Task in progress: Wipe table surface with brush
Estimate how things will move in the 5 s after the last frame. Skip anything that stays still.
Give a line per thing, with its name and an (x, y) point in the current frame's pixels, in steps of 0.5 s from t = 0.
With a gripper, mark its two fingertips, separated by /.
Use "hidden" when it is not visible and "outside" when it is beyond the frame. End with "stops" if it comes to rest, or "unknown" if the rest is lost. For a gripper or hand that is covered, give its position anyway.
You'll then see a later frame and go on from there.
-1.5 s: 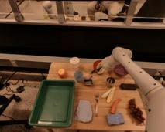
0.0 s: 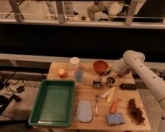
dish brush with dark handle: (100, 79) (96, 78) (92, 77) (91, 80) (91, 83) (96, 80) (97, 79) (93, 77) (93, 79) (92, 79) (91, 80)
robot's right gripper: (107, 72)/(107, 71) (105, 68)/(104, 68) (98, 69)/(98, 68) (95, 73)/(94, 72) (98, 74)/(98, 73) (106, 73)/(105, 72) (104, 69)/(104, 69) (100, 69)/(99, 68) (99, 71)/(99, 70) (98, 71)/(98, 71) (97, 71)/(97, 70)

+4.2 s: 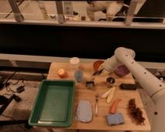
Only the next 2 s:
robot's right gripper: (99, 71)/(99, 70) (98, 72)/(97, 71) (97, 72)/(97, 71) (97, 72)/(96, 71) (98, 76)/(95, 68)

